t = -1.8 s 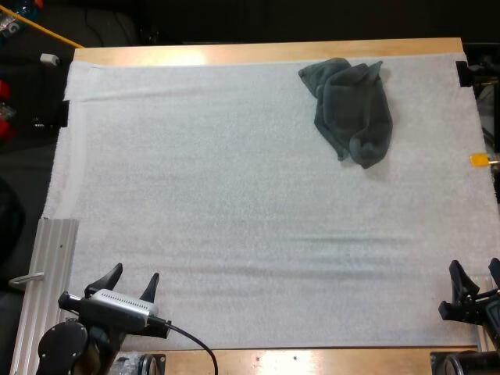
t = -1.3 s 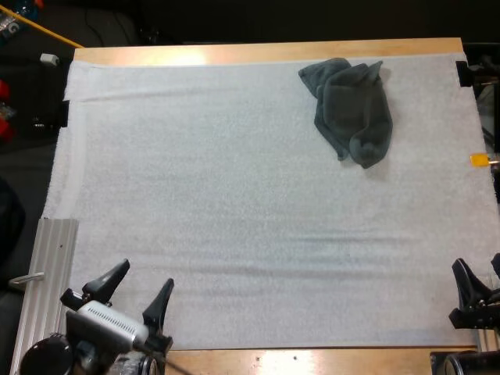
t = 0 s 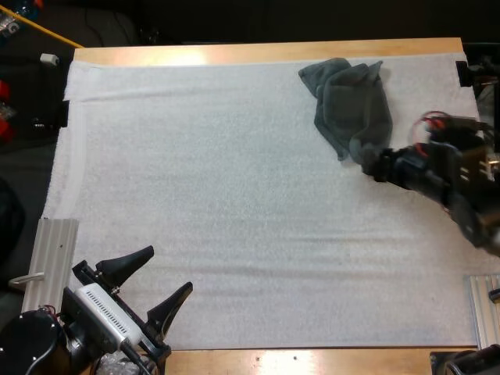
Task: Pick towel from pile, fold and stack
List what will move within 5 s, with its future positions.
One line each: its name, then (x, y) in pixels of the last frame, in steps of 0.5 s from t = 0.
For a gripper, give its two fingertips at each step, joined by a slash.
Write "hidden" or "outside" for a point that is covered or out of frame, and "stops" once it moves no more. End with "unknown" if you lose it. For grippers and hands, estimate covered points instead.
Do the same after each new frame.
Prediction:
dark gray towel: (357, 115) (357, 114) (357, 113) (356, 112) (313, 161) (270, 209) (246, 239) (253, 242) (257, 242) (256, 239) (255, 237)
robot's left gripper: (154, 257)/(187, 287) (157, 272)/(189, 299) (161, 276)/(192, 304) (161, 276)/(192, 304) (161, 276)/(192, 304) (161, 276)/(192, 304) (161, 276)/(192, 304) (161, 276)/(192, 304) (161, 276)/(192, 304) (161, 279)/(192, 306) (161, 313)/(191, 335)
robot's right gripper: (374, 156)/(406, 147) (356, 137)/(385, 132) (358, 155)/(372, 153) (374, 128)/(375, 127) (385, 106)/(386, 106) (324, 163)/(324, 162) (271, 217)/(272, 216) (255, 178)/(256, 178) (265, 172)/(304, 157) (307, 216)/(338, 198) (305, 240)/(333, 229)

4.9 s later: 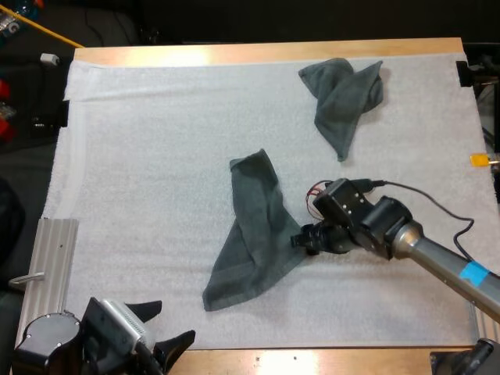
dark gray towel: (255, 237) (255, 237) (255, 237) (260, 236) (264, 235) (269, 234) (273, 234) (273, 234) (275, 235) (276, 236) (291, 244)
robot's left gripper: (161, 311)/(191, 333) (160, 316)/(190, 338) (160, 317)/(190, 338) (160, 317)/(190, 338) (160, 316)/(190, 339) (181, 297)/(208, 323) (212, 289)/(235, 316) (231, 296)/(250, 321) (240, 296)/(260, 316) (245, 305)/(248, 308) (249, 301)/(249, 302)
robot's right gripper: (307, 241)/(336, 227) (307, 243)/(325, 238) (314, 235)/(321, 234) (311, 236)/(323, 234) (316, 233)/(317, 233) (342, 231)/(343, 231) (343, 232)/(344, 231) (344, 233)/(345, 233) (347, 236)/(347, 236) (347, 236)/(347, 236) (350, 228)/(351, 228)

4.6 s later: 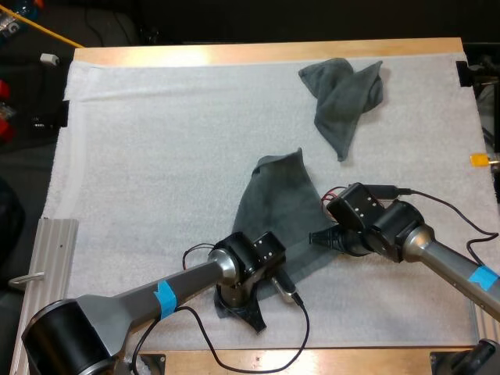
dark gray towel: (276, 236) (295, 246) (314, 256) (311, 270) (293, 255) (292, 236) (281, 231) stops
robot's left gripper: (246, 306)/(247, 307) (248, 299)/(248, 299) (255, 277)/(256, 277) (246, 277)/(247, 277) (246, 220)/(247, 220) (238, 188)/(239, 188) (193, 169)/(218, 181) (183, 185)/(212, 195) (162, 243)/(192, 251) (154, 279)/(183, 287) (163, 285)/(190, 293)
robot's right gripper: (347, 236)/(347, 236) (355, 226)/(356, 226) (393, 220)/(393, 220) (401, 243)/(402, 243) (346, 197)/(346, 197) (345, 162)/(345, 162) (318, 145)/(351, 141) (341, 161)/(380, 149) (385, 209)/(428, 195) (384, 259)/(423, 247) (361, 258)/(387, 253)

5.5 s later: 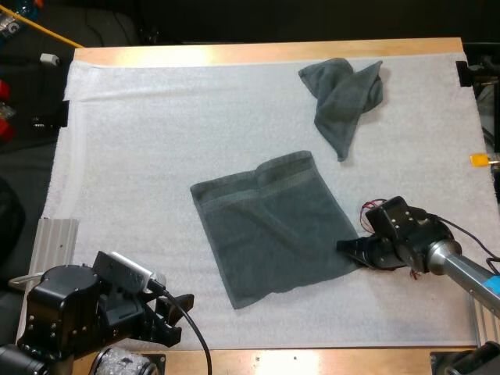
dark gray towel: (278, 230) (280, 230) (282, 230) (282, 230) (283, 230) (283, 231) (284, 231) (285, 233) (293, 239) (294, 234) (289, 226)
robot's left gripper: (166, 287)/(192, 295) (168, 280)/(195, 292) (184, 292)/(207, 311) (228, 281)/(245, 308) (248, 284)/(263, 308) (250, 291)/(264, 312) (253, 296)/(265, 313) (260, 306)/(260, 306) (261, 301)/(262, 301) (259, 290)/(260, 290) (243, 237)/(244, 237)
robot's right gripper: (359, 255)/(374, 254) (373, 254)/(373, 254) (381, 249)/(382, 249) (382, 250)/(382, 250) (382, 251)/(383, 251) (383, 252)/(383, 252) (383, 252)/(383, 252) (383, 253)/(384, 253) (391, 253)/(392, 253) (388, 245)/(389, 245) (354, 209)/(355, 209)

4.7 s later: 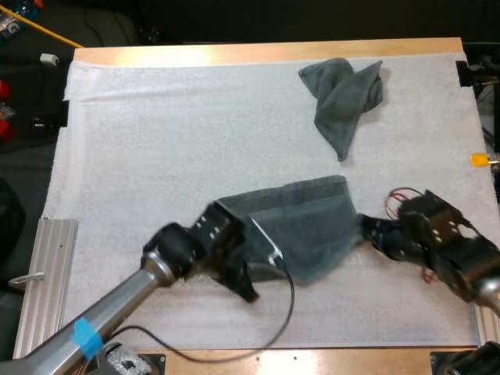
dark gray towel: (291, 229) (288, 223) (285, 218) (283, 215) (283, 215) (283, 215) (286, 216) (293, 218) (299, 221) (340, 224) (329, 231)
robot's left gripper: (254, 267)/(254, 267) (239, 222)/(240, 222) (230, 213)/(230, 213) (210, 185)/(239, 194) (203, 192)/(237, 192) (193, 219)/(223, 214) (192, 231)/(222, 224) (192, 238)/(222, 230) (192, 246)/(222, 237) (187, 259)/(219, 253) (189, 260)/(221, 255)
robot's right gripper: (372, 229)/(373, 229) (350, 196)/(350, 196) (352, 177)/(353, 178) (331, 146)/(362, 151) (343, 165)/(384, 153) (386, 165)/(420, 163) (369, 179)/(394, 180) (339, 202)/(361, 202) (353, 217)/(354, 217) (420, 219)/(421, 219) (337, 236)/(337, 235)

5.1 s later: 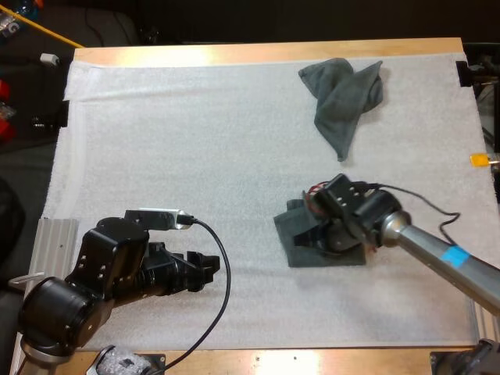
dark gray towel: (323, 232) (318, 233) (318, 233) (318, 232) (318, 232) (318, 232) (318, 232) (320, 232) (324, 233) (312, 241) (191, 227)
robot's left gripper: (189, 260)/(221, 255) (190, 260)/(221, 256) (190, 260)/(221, 256) (190, 258)/(222, 256) (191, 255)/(223, 253) (217, 239)/(247, 235) (272, 238)/(301, 229) (289, 247)/(315, 232) (311, 254)/(337, 241) (307, 260)/(309, 259) (176, 229)/(178, 229)
robot's right gripper: (322, 240)/(323, 240) (284, 243)/(306, 236) (263, 258)/(294, 245) (299, 240)/(334, 219) (364, 274)/(401, 247) (393, 291)/(430, 262) (394, 291)/(431, 263) (397, 296)/(435, 268) stops

